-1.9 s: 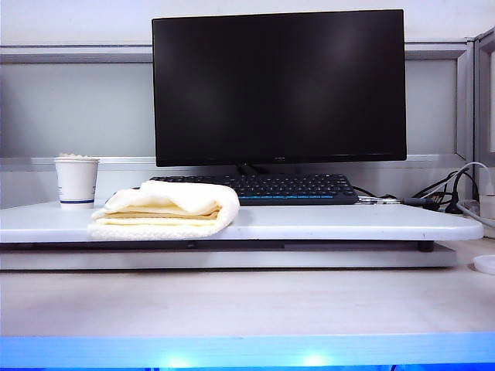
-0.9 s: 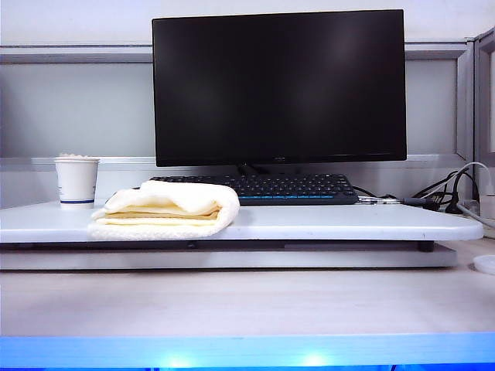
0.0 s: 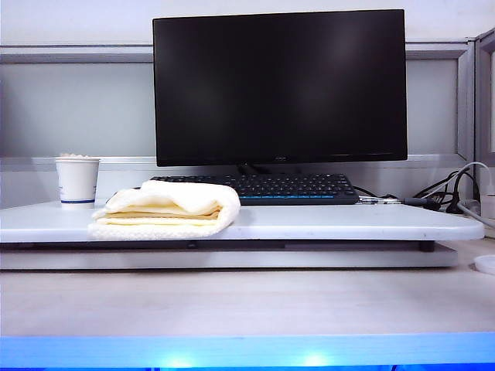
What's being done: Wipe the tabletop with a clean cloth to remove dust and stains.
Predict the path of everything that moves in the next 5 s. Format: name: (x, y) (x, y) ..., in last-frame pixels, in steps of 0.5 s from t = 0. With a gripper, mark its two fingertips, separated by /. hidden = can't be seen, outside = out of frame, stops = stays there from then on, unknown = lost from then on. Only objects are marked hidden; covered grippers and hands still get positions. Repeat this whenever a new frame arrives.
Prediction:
folded pale yellow cloth: (165, 211) (165, 211) (165, 211) (165, 211) (169, 210) (187, 206) (261, 202) (352, 201) (280, 204) (134, 209) (193, 203)
robot's right gripper: outside outside/(402, 9) (236, 75)/(279, 115) (204, 158)/(247, 190) (204, 198)/(229, 214) (237, 215)/(239, 216) (308, 224)/(311, 225) (450, 219)/(453, 219) (282, 217)/(285, 217) (151, 217)/(153, 218) (237, 216)/(240, 216)

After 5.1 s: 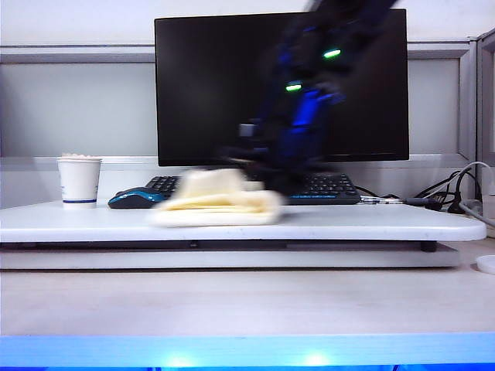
folded pale yellow cloth: (218, 201) (367, 200) (274, 205) (140, 211) (136, 215) stops
robot's right gripper: (261, 214)/(263, 214) (425, 213)/(428, 213) (311, 216)/(313, 216) (179, 218)/(182, 218) (186, 203)/(227, 207) (207, 56)/(249, 67) outside/(365, 4) (451, 19)/(492, 24) outside outside outside

